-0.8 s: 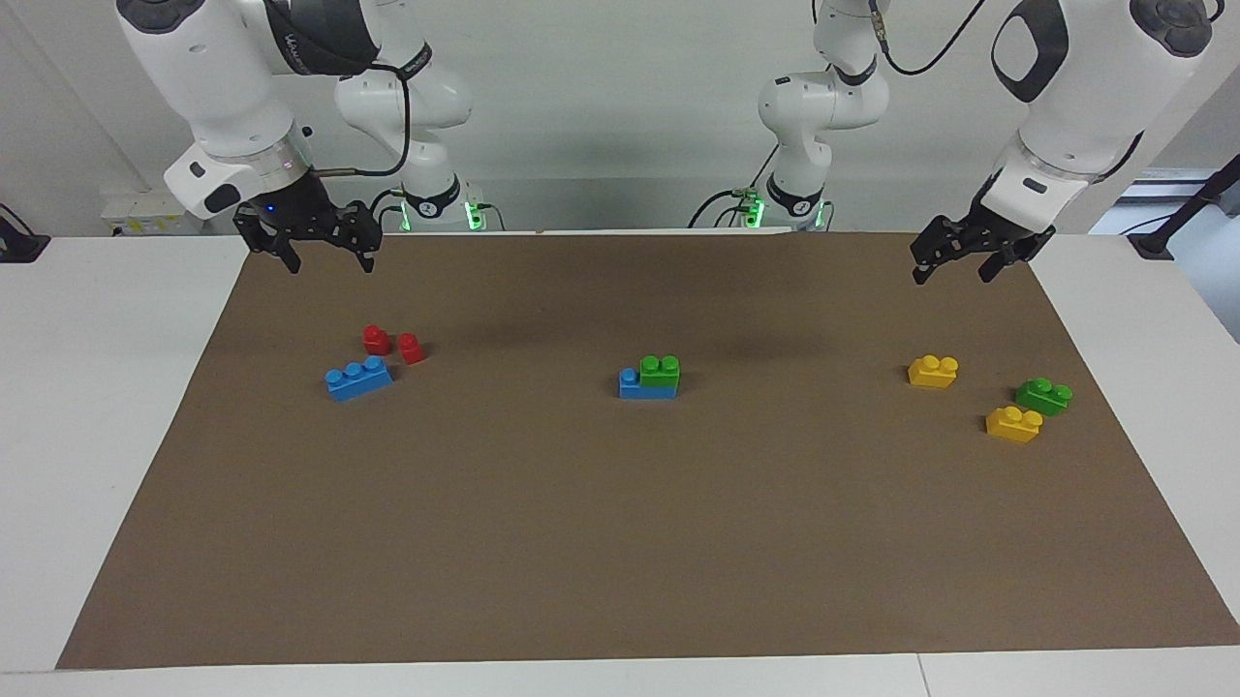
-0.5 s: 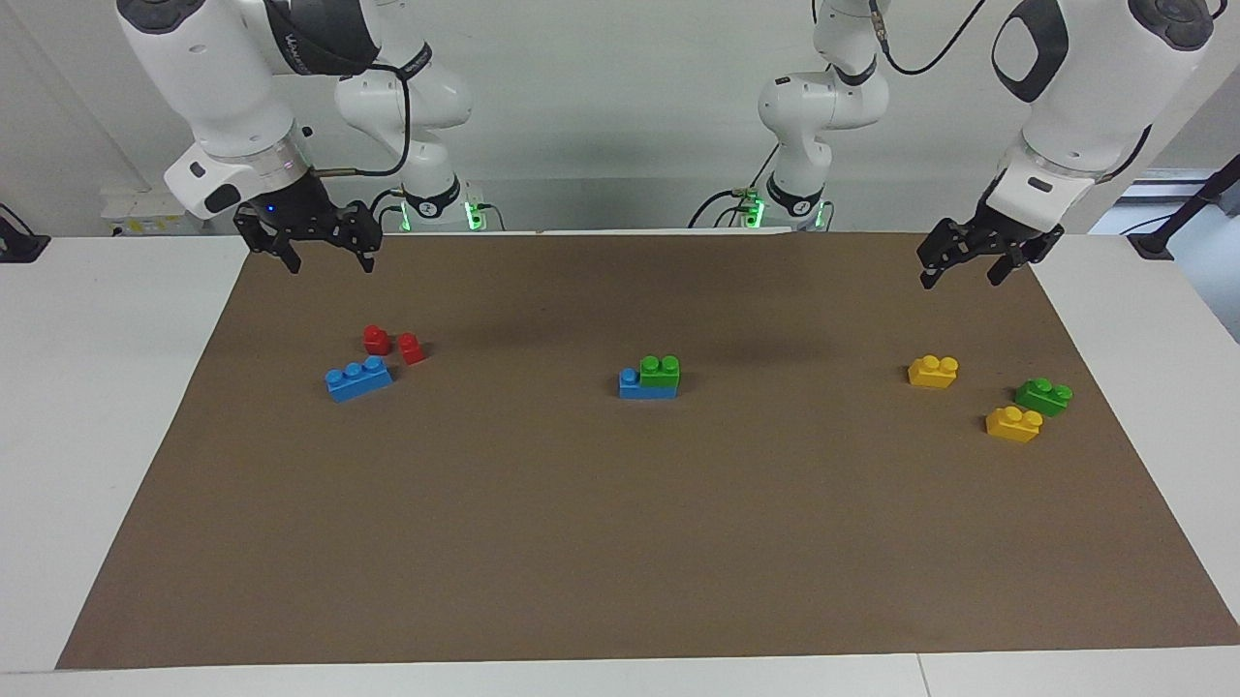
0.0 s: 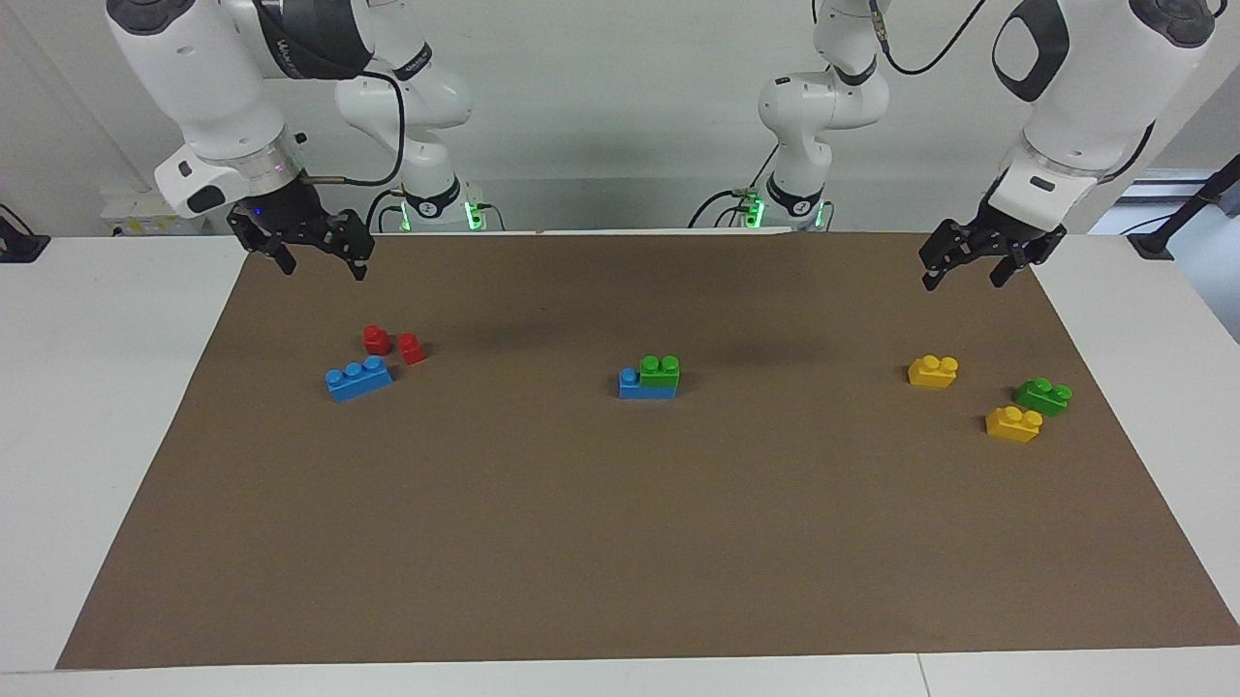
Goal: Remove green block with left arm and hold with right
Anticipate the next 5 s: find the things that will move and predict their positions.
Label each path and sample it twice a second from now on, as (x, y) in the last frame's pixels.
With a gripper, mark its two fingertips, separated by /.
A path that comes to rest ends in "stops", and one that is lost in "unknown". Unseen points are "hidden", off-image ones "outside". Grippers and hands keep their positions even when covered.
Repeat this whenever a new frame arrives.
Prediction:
robot's left gripper: (934, 284)/(996, 280) (933, 285)/(996, 280) (883, 302)/(935, 285) (798, 314)/(829, 281) (762, 331)/(769, 291) (723, 343)/(721, 301) (687, 351)/(681, 310) (683, 369)/(673, 328) (682, 378)/(669, 337) (678, 390)/(664, 350) (669, 392)/(657, 353)
robot's right gripper: (296, 270)/(361, 276) (408, 283)/(442, 317) (512, 313)/(520, 358) (564, 326)/(568, 371) (597, 337)/(602, 380) (607, 346)/(612, 389) (620, 355)/(623, 396) (624, 369)/(627, 406) (623, 387)/(623, 402) stops

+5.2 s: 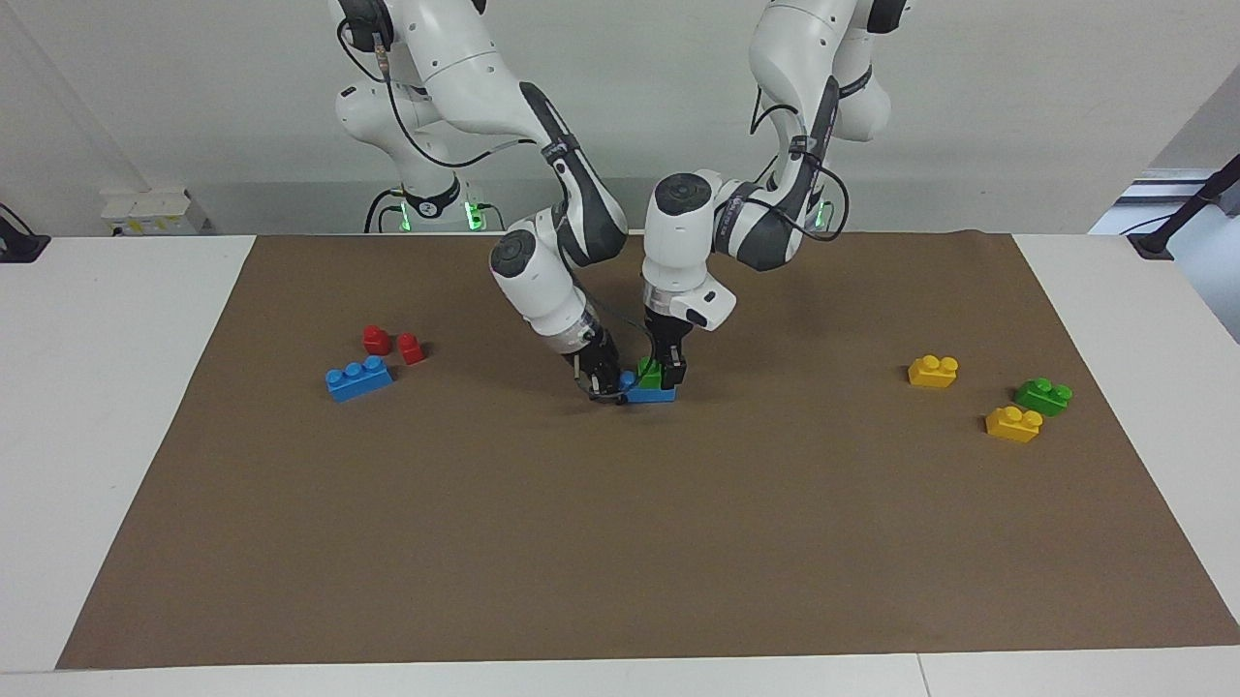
green block: (657, 374) (657, 374) (700, 361) (791, 367) (878, 388) (911, 424) (919, 444) stops
long blue block: (647, 389) (647, 389) (637, 392) (564, 404) (437, 419) (415, 422) stops
robot's left gripper: (668, 390)/(660, 363) (666, 385)/(662, 371) (712, 366)/(708, 351) (810, 381)/(807, 364) (895, 402)/(892, 385) (925, 437)/(924, 422) (933, 457)/(932, 441) (936, 470)/(936, 440) (961, 465)/(969, 424) (964, 395)/(1003, 367) (942, 300)/(1000, 289)
robot's right gripper: (624, 387)/(623, 402) (623, 388)/(623, 403) (623, 389)/(623, 404) (525, 415)/(525, 432) (412, 423)/(412, 441) (396, 426)/(395, 443) (388, 413)/(385, 454) (361, 382)/(368, 426) (326, 305)/(373, 325) (306, 265)/(373, 266) (289, 271)/(358, 270)

